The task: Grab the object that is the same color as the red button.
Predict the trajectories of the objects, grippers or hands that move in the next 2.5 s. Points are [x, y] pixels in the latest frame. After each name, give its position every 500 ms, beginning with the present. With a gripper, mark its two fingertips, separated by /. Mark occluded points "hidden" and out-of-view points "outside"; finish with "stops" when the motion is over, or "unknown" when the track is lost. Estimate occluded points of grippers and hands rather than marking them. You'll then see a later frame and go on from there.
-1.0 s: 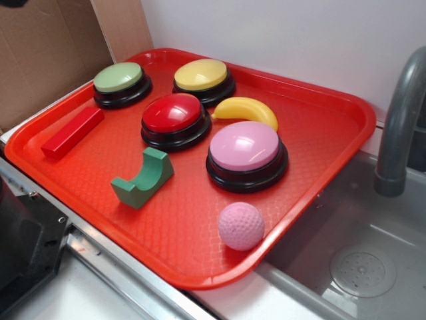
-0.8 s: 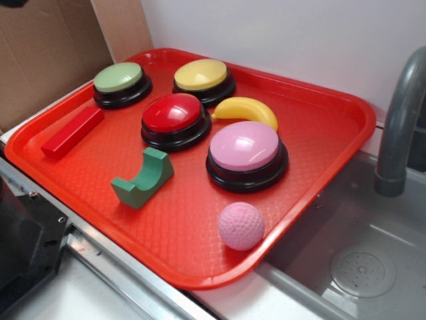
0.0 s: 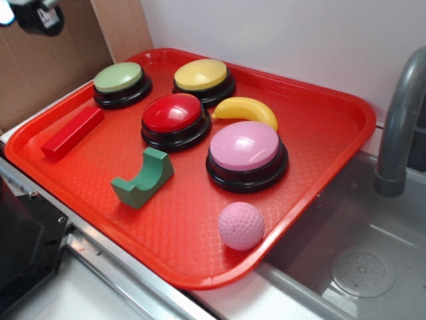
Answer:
red rectangular block: [73, 132] [73, 132] [73, 132] [73, 132] [69, 126] [63, 113]
robot's right gripper: [14, 23]/[53, 30] [13, 62]/[56, 67] [36, 101]/[76, 105] [56, 130]/[91, 133] [62, 135]/[88, 138] [59, 103]/[87, 106]

